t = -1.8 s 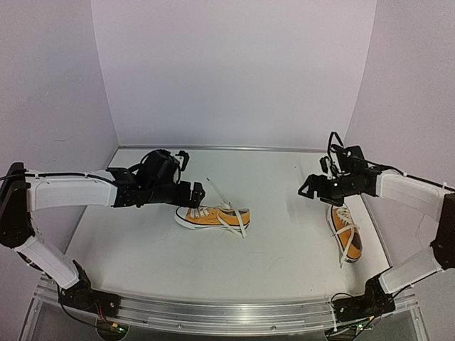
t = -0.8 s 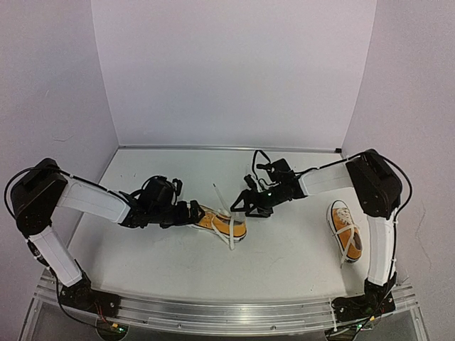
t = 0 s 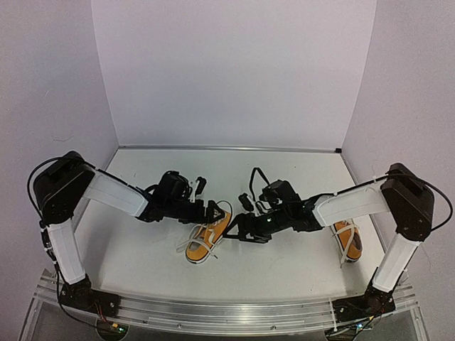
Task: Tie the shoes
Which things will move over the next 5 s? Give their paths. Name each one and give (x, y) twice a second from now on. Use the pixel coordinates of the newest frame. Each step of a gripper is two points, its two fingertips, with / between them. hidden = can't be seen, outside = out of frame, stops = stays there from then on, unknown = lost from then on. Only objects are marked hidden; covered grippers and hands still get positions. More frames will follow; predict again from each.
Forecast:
orange sneaker with white laces: (209, 232) (209, 232) (209, 232) (209, 232) (209, 232) (209, 232) (211, 232) (224, 233) (230, 234) stops
left gripper: (225, 215)/(221, 210) (203, 233)/(205, 226) (192, 239)/(197, 233) (191, 239)/(196, 233) (193, 240)/(199, 233) (197, 240)/(203, 233) (201, 240)/(207, 232) (213, 240)/(219, 232) (218, 241)/(223, 234) (223, 246)/(229, 240) (224, 244)/(232, 238)
right gripper: (223, 236)/(239, 232) (236, 219)/(250, 217) (240, 208)/(253, 208) (236, 212)/(245, 212) (244, 207)/(248, 207) (258, 191)/(261, 190) (272, 177)/(274, 177) (283, 171)/(284, 170) (286, 171)/(288, 170) stops

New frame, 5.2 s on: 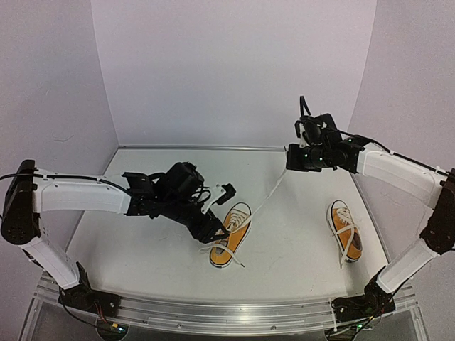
orange sneaker with white laces: (230, 235) (230, 235) (230, 235) (230, 235) (230, 235) (230, 235) (230, 235) (231, 235) (232, 234) (234, 235) (244, 236)
left gripper: (220, 239)/(230, 234) (220, 259)/(237, 257) (232, 267)/(240, 265) (242, 265)/(244, 265) (257, 212)/(259, 211) (252, 190)/(254, 189) (241, 172)/(243, 170) (234, 157)/(236, 156) (232, 153)/(235, 152) (233, 153)/(235, 152) (227, 154)/(229, 153)
right gripper: (287, 168)/(288, 167) (287, 169)/(288, 169) (289, 172)/(290, 171) (295, 170)/(296, 169) (297, 169)/(298, 168) (293, 163)/(294, 162) (289, 151)/(291, 150) (288, 149)/(289, 148) (290, 143)/(291, 143) (296, 143)/(298, 142) (293, 143)/(294, 142)

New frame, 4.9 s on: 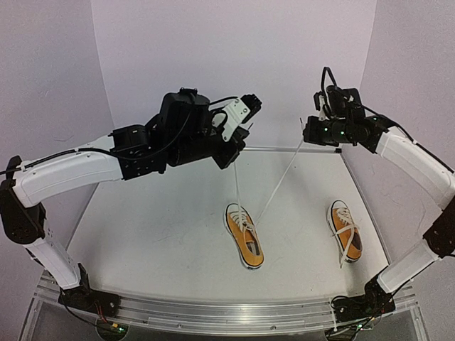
left gripper: (235, 156)/(237, 154) (203, 151)/(204, 150) (196, 146)/(198, 145) (189, 145)/(190, 142) (186, 147)/(187, 144) (193, 162)/(194, 160) (212, 170)/(213, 168) (213, 179)/(213, 177) (212, 184)/(213, 182) (215, 198)/(216, 196) (223, 219)/(223, 217)
right gripper: (303, 139)/(304, 139) (265, 152)/(266, 150) (243, 144)/(244, 142) (200, 157)/(201, 154) (168, 193)/(179, 191) (199, 183)/(213, 182) (229, 207)/(239, 206) (236, 220)/(244, 219) (238, 226)/(242, 224) (240, 222)/(241, 221) (243, 222)/(243, 220)

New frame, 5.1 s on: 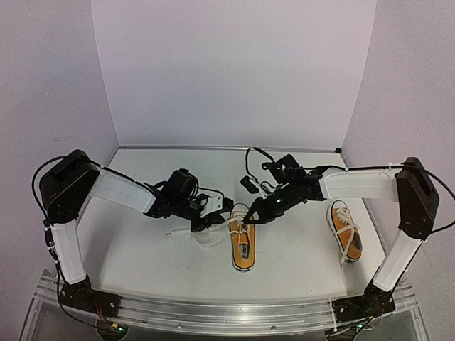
left gripper: (224, 222)/(225, 220) (237, 226)/(238, 224) (237, 225)/(238, 223) (238, 227)/(239, 224) (240, 222)/(241, 220) (241, 222)/(242, 220) (241, 222)/(242, 220) (238, 222)/(238, 220) (227, 221)/(223, 217) (216, 227)/(209, 222) (204, 244)/(198, 237)
right gripper: (243, 223)/(244, 221) (244, 223)/(245, 221) (243, 222)/(245, 221) (243, 220)/(249, 219) (252, 206)/(253, 204) (246, 219)/(248, 217) (244, 223)/(245, 220) (244, 220)/(244, 218) (248, 216)/(248, 214) (251, 214)/(252, 211) (254, 213)/(255, 211)

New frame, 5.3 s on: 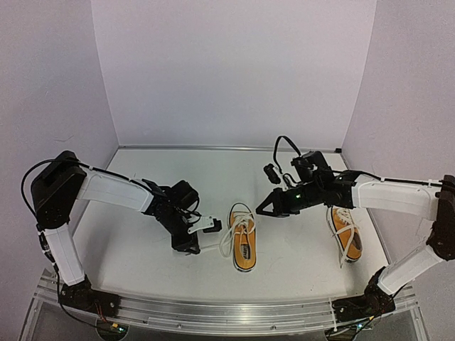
left gripper: (197, 254)/(191, 247) (194, 250)/(193, 248) (191, 244)/(190, 242) (178, 222)/(178, 220) (165, 214)/(165, 212) (154, 217)/(154, 216) (153, 221)/(154, 219) (162, 225)/(162, 223) (186, 226)/(183, 221) (211, 227)/(203, 220) (220, 233)/(214, 225)
right gripper: (256, 212)/(257, 210) (260, 209)/(261, 207) (272, 201)/(272, 198) (311, 191)/(312, 189) (337, 208)/(337, 205) (347, 233)/(348, 231) (347, 241)/(348, 239) (334, 238)/(336, 235) (316, 223)/(322, 219) (299, 207)/(309, 202) (299, 206)/(308, 201)

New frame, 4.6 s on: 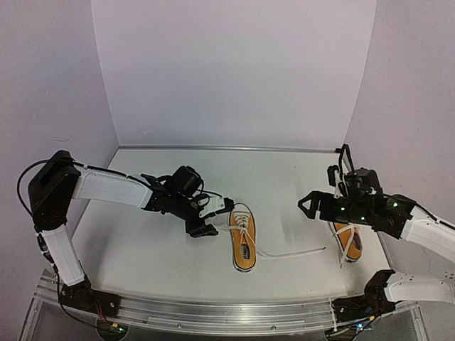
left gripper: (218, 234)/(210, 225) (222, 233)/(216, 225) (224, 233)/(219, 226) (226, 233)/(223, 227) (227, 227)/(226, 224) (232, 224)/(231, 222) (239, 225)/(238, 223) stops
right gripper: (298, 205)/(308, 200) (299, 206)/(309, 201) (299, 207)/(309, 202) (299, 208)/(309, 203) (297, 214)/(308, 210) (299, 229)/(312, 225) (305, 246)/(318, 245) (300, 251)/(307, 249) (295, 246)/(299, 245) (290, 238)/(292, 238) (283, 232)/(286, 233)

